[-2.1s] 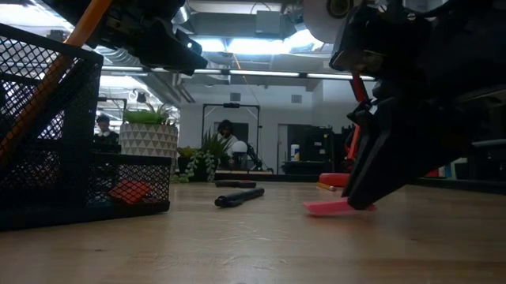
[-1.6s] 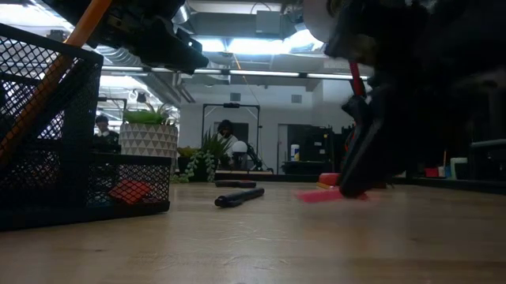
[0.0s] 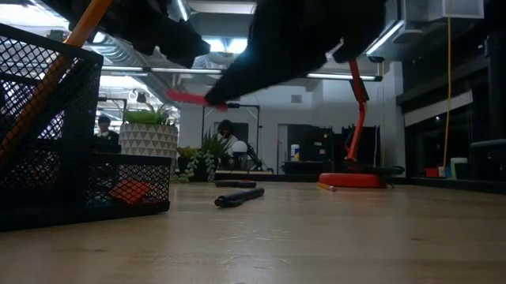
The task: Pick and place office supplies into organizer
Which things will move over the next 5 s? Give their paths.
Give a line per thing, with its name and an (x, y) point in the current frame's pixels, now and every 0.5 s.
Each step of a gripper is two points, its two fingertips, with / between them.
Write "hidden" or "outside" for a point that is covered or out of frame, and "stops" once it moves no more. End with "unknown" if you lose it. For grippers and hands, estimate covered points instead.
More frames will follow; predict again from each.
pink eraser: (196, 99) (162, 95) (121, 114) (115, 142) (111, 167) (113, 179) (114, 192) stops
robot's left gripper: (209, 47)/(193, 37) (208, 45)/(192, 35) (207, 46)/(191, 36) (206, 49)/(189, 39) (206, 49)/(189, 39) (206, 49)/(190, 39) (205, 50)/(189, 41) (201, 83)/(191, 81) (203, 92)/(199, 92) (205, 95)/(201, 96) (207, 100)/(204, 101)
robot's right gripper: (211, 98)/(212, 98) (178, 92)/(180, 92) (137, 112)/(141, 113) (136, 130)/(141, 131) (129, 127)/(141, 128) (173, 88)/(176, 89) (253, 136)/(253, 136) (291, 124)/(291, 124) (300, 126)/(303, 127) (310, 140)/(322, 143) (313, 161)/(326, 162)

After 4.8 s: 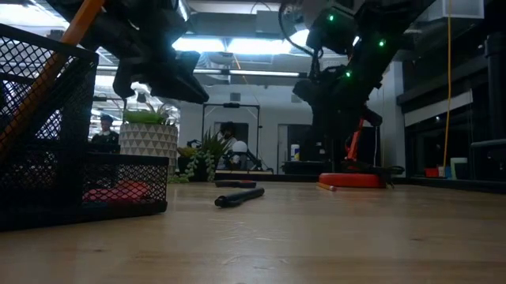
robot's right gripper: (310, 145)/(322, 148) (320, 178)/(332, 178) (327, 197)/(340, 196) (328, 194)/(341, 194) (331, 198)/(340, 198) (337, 199)/(340, 198) (338, 199)/(340, 198) (332, 192)/(333, 191) (331, 190)/(332, 190) (329, 179)/(330, 179) (319, 154)/(319, 154)

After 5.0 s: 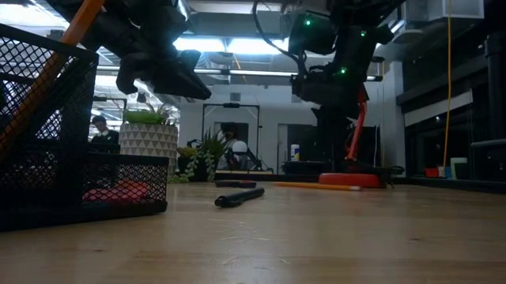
robot's right gripper: (319, 154)/(319, 154) (312, 154)/(313, 154) (302, 162)/(307, 162) (304, 171)/(310, 171) (309, 192)/(314, 190) (311, 193)/(316, 191) (313, 194)/(318, 192) (315, 193)/(317, 193) (315, 193)/(316, 193) (315, 193)/(316, 193) (314, 188)/(315, 188)

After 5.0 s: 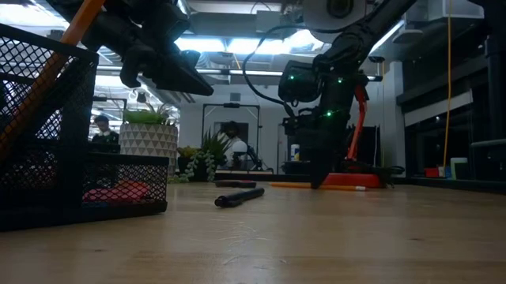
orange pencil: (319, 186) (317, 170) (312, 144) (294, 92) (283, 73) (274, 57) (265, 42) (264, 39) (262, 37) (259, 38) (243, 46)
robot's left gripper: (212, 92)/(210, 93) (213, 91)/(211, 92) (214, 89)/(213, 89) (224, 67)/(222, 66) (226, 47)/(224, 46) (229, 52)/(222, 46) (246, 36)/(242, 27) (251, 14)/(245, 3) (250, 12)/(247, 6) (249, 10)/(248, 9) (246, 20)/(245, 19)
robot's right gripper: (314, 188)/(315, 188) (312, 179)/(312, 179) (305, 144)/(305, 144) (292, 92)/(292, 92) (281, 71)/(281, 72) (276, 66)/(277, 66) (262, 39)/(262, 40) (260, 35)/(260, 35) (258, 31)/(259, 32) (258, 32)/(259, 32) (261, 37)/(261, 37)

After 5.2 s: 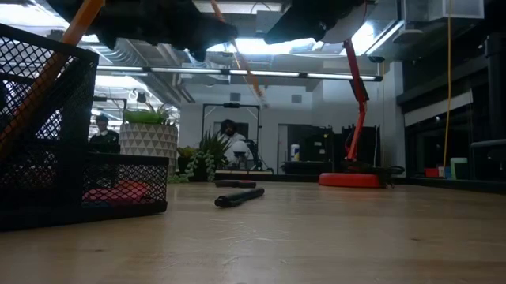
orange pencil: (236, 49) (205, 46) (162, 18) (122, 3) (91, 12) (66, 39) (41, 66) (60, 84) (77, 91) stops
orange pencil: (46, 79) (46, 79) (46, 79) (46, 79) (39, 72) (22, 53) (4, 35) (1, 32) stops
robot's left gripper: (238, 30)/(237, 29) (211, 25)/(210, 24) outside outside outside outside outside (72, 10)/(62, 1) outside outside outside
robot's right gripper: (265, 40)/(266, 40) (273, 31)/(273, 31) (283, 45)/(283, 45) (304, 6)/(304, 6) outside outside outside outside outside outside (311, 5)/(311, 5)

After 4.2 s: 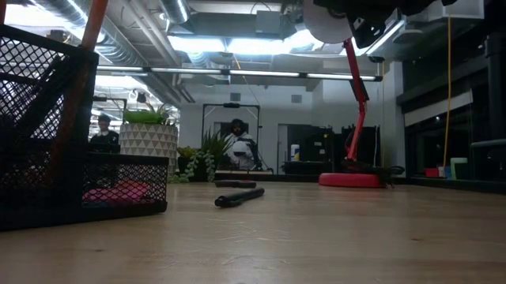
robot's left gripper: outside outside outside (168, 40)/(168, 40) (175, 56)/(175, 56) (181, 49)/(181, 48) (193, 80)/(191, 75) (216, 108)/(219, 100) (240, 139)/(246, 133) (243, 176)/(254, 173) (248, 181)/(260, 178)
robot's right gripper: outside outside (306, 15)/(306, 15) (302, 47)/(302, 47) (292, 71)/(292, 71) (289, 74)/(289, 74) (285, 73)/(285, 73) (289, 88)/(289, 88) (304, 114)/(304, 114) (323, 129)/(323, 129) (327, 127)/(327, 127)

